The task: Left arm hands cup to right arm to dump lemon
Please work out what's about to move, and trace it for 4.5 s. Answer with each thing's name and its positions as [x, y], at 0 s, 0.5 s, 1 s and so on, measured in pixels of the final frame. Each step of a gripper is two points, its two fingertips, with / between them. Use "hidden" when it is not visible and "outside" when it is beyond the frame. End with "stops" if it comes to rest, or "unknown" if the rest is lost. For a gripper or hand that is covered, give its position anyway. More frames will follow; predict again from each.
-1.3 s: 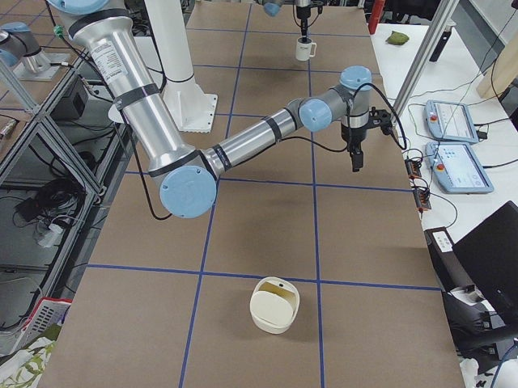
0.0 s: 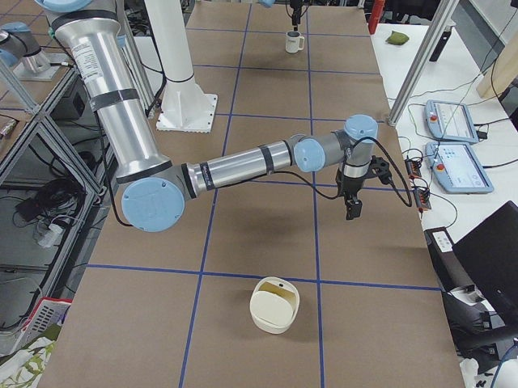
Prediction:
robot's left gripper: [298, 24]/[296, 31] [303, 1]/[299, 9] outside outside outside outside outside stops
robot's right gripper: [340, 197]/[349, 219] [334, 208]/[344, 230] [321, 225]/[331, 249] [303, 242]/[311, 268] [297, 248]/[304, 274] stops

